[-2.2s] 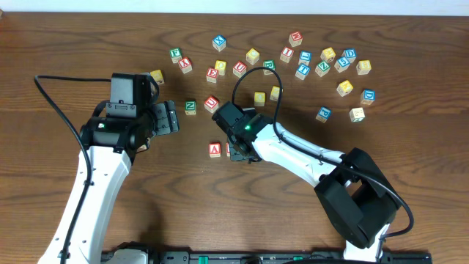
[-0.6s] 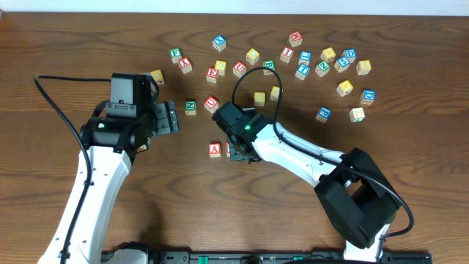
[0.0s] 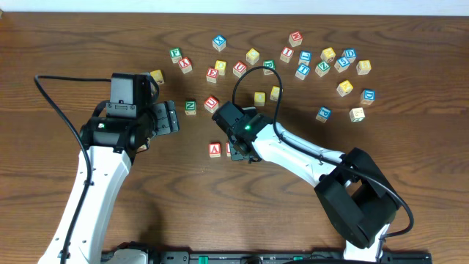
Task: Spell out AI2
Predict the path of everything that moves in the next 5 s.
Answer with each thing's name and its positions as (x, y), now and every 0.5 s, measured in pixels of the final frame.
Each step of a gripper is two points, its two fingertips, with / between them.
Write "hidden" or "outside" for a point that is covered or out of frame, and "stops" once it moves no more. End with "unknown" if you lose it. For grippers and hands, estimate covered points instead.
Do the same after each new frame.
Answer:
robot's right gripper: (244, 148)/(254, 147) (242, 148)/(254, 146) (242, 146)/(254, 145) (238, 140)/(250, 138) (229, 119)/(238, 118) (234, 118)/(235, 118) (237, 126)/(237, 126) (231, 132)/(231, 132) (231, 132)/(231, 132) (246, 136)/(246, 136) (251, 135)/(251, 135)

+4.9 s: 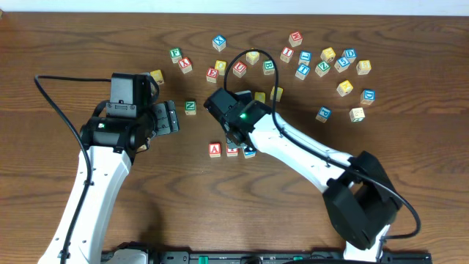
robot's right gripper: (248, 132)/(248, 132) (259, 149)/(259, 149) (255, 163)/(255, 163) (254, 163)/(254, 163) (252, 162)/(252, 162) (250, 160)/(250, 160) (249, 157)/(249, 157) (248, 156)/(248, 156) (249, 158)/(249, 158) (255, 164)/(255, 164) (266, 140)/(266, 140)

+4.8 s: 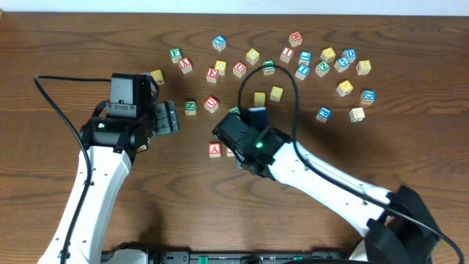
robot's left gripper: (140, 118)/(172, 114) (140, 116)/(172, 112) (151, 127)/(168, 124) (187, 144)/(188, 144) (190, 145)/(192, 145) (191, 147)/(192, 146) (197, 148)/(198, 148) (198, 148)/(199, 148) (201, 146)/(202, 146) (206, 150)/(207, 150) (207, 149)/(208, 149)
robot's right gripper: (258, 147)/(258, 147) (291, 126)/(291, 126) (292, 103)/(319, 103) (290, 103)/(330, 103) (305, 103)/(345, 105) stops

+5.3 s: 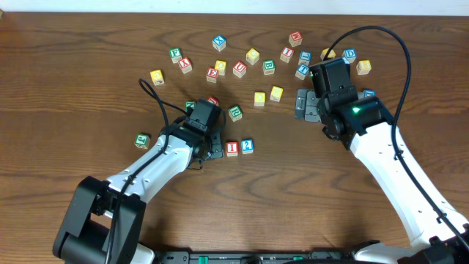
robot's left gripper: (208, 149)/(209, 149) (210, 148)/(211, 147) (211, 147)/(213, 147) (213, 147)/(214, 147) (215, 146)/(216, 146) (217, 147)/(218, 147) (218, 146)/(220, 146) (219, 147)/(220, 146) (212, 145)/(213, 145) (203, 144)/(204, 144) (205, 144)/(206, 144)

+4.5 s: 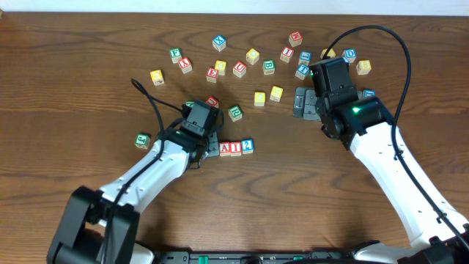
robot's left gripper: (203, 144)/(204, 144) (205, 144)/(206, 144) (210, 146)/(211, 146) (213, 147)/(214, 147) (216, 147)/(218, 147) (217, 147)/(218, 146) (215, 147)/(217, 147) (213, 147)/(215, 147) (201, 153)/(202, 152) (197, 150)/(198, 150) (196, 150)/(197, 150)
robot's right gripper: (302, 98)/(341, 101) (302, 98)/(341, 100) (302, 98)/(341, 100) (302, 98)/(341, 100) (302, 97)/(341, 100) (302, 97)/(341, 100) (301, 98)/(340, 100) (298, 99)/(336, 102) (282, 98)/(311, 99) (261, 119)/(261, 119) (251, 126)/(251, 126)

